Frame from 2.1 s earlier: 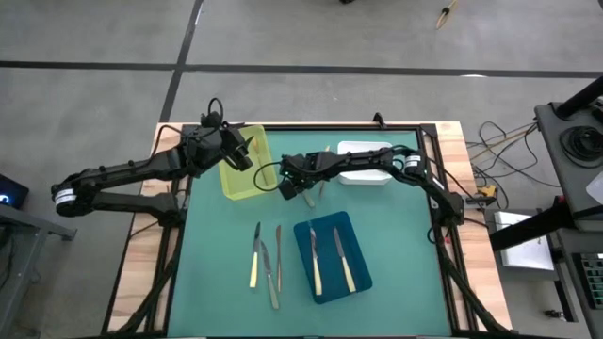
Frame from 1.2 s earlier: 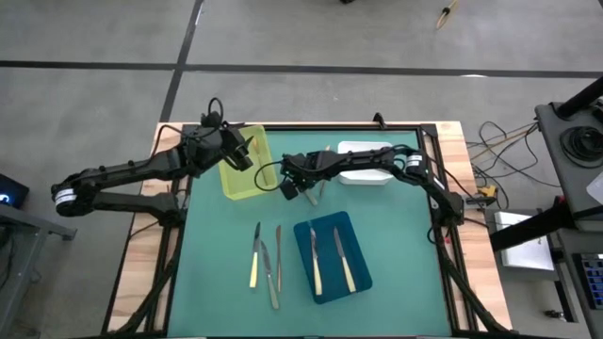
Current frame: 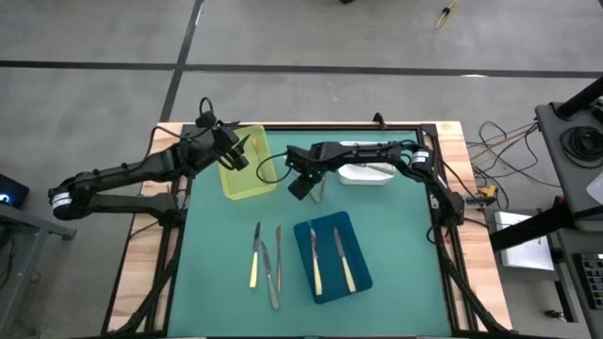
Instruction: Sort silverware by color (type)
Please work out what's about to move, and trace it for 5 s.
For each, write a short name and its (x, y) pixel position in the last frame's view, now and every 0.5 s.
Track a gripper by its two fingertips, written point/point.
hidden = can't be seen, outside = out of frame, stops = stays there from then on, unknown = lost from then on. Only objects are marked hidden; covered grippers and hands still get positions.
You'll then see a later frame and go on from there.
green-handled knife: (301, 180) (301, 180) (301, 180) (301, 180) (301, 180) (301, 178) (300, 167) (311, 154) (342, 153) (361, 157) (374, 158)
robot's right gripper: (305, 183)/(309, 180) (296, 180)/(306, 170) (299, 187)/(308, 178) (302, 188)/(307, 184) (303, 185)/(304, 184) (302, 180)/(303, 179) (302, 169)/(304, 168) (314, 157)/(315, 156) (360, 164)/(361, 162) (367, 161)/(368, 160) (372, 154)/(373, 152)

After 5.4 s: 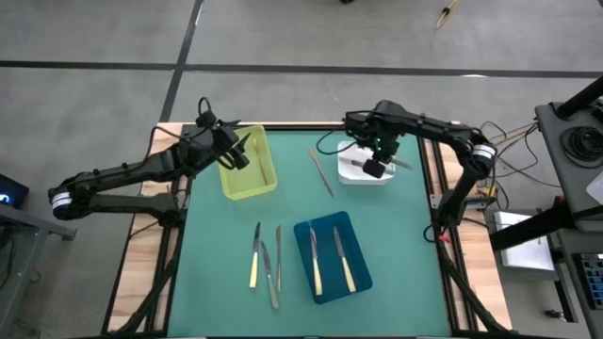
green-handled knife: (384, 158) (381, 159) (377, 158) (373, 158) (370, 158) (369, 159) (367, 159) (367, 162) (365, 169) stops
robot's left gripper: (241, 121)/(249, 132) (241, 121)/(249, 132) (241, 121)/(250, 132) (244, 121)/(252, 132) (244, 121)/(252, 132) (244, 121)/(252, 132) (244, 121)/(252, 132) (244, 121)/(252, 132) (244, 124)/(252, 134) (257, 155)/(263, 165) (266, 186)/(271, 195)
robot's right gripper: (387, 161)/(388, 159) (384, 162)/(385, 161) (378, 160)/(379, 159) (373, 159)/(374, 157) (372, 159)/(372, 157) (371, 160)/(372, 158) (369, 160)/(369, 158) (368, 161)/(370, 156) (360, 155)/(362, 151) (342, 150)/(344, 146) (344, 160)/(346, 157)

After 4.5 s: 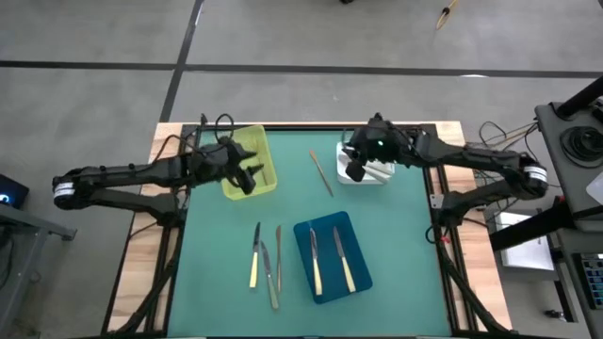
robot's left gripper: (257, 155)/(263, 165) (266, 186)/(271, 195) (268, 220)/(274, 222) (253, 244)/(263, 248) (250, 247)/(261, 252) (249, 246)/(260, 250) (247, 250)/(259, 255) (248, 251)/(259, 256) (250, 252)/(258, 255) (253, 250)/(257, 252) (252, 247)/(252, 248)
robot's right gripper: (342, 150)/(344, 146) (344, 160)/(346, 157) (342, 164)/(343, 160) (337, 154)/(338, 150) stops

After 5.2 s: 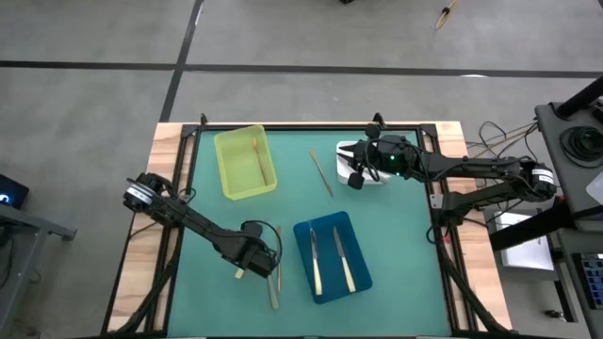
yellow-handled knife: (255, 250) (251, 250) (247, 250) (243, 250) (241, 245) (272, 224) (295, 210) (301, 206) (303, 202) (303, 198) (302, 188)
robot's left gripper: (252, 247)/(253, 248) (253, 246)/(254, 246) (250, 247)/(251, 247) (243, 250)/(243, 250) (242, 244)/(243, 244) (270, 230)/(270, 230) (294, 210)/(294, 211) (304, 208)/(304, 209) (302, 203)/(302, 204) (302, 200)/(302, 200) (303, 192)/(303, 193)
robot's right gripper: (337, 153)/(338, 149) (337, 153)/(338, 149) (337, 153)/(338, 149) (337, 153)/(338, 149) (337, 153)/(338, 149) (337, 153)/(338, 149) (333, 166)/(334, 162) (326, 186)/(326, 182) (321, 197)/(321, 192) (318, 191)/(317, 186) (314, 193)/(315, 176)

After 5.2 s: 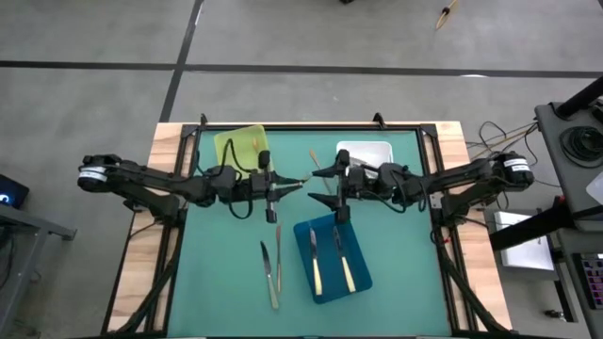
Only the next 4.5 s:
yellow-handled knife: (301, 183) (301, 183) (301, 184) (300, 182) (298, 178) (297, 173) (316, 185) (323, 240) (329, 269) (337, 266)
robot's left gripper: (302, 183)/(302, 184) (302, 182)/(302, 183) (302, 184)/(303, 185) (302, 183)/(303, 185) (302, 177)/(303, 188) (290, 163)/(295, 182) (257, 136)/(268, 153) (245, 134)/(256, 149) (235, 129)/(247, 143) (234, 129)/(246, 142)
robot's right gripper: (308, 192)/(309, 174) (291, 194)/(291, 177) (294, 187)/(295, 180) (294, 185)/(295, 181) (294, 185)/(294, 181) (290, 174)/(290, 171) (307, 172)/(308, 169) (312, 229)/(315, 229) (322, 266)/(325, 266) (336, 256)/(339, 256)

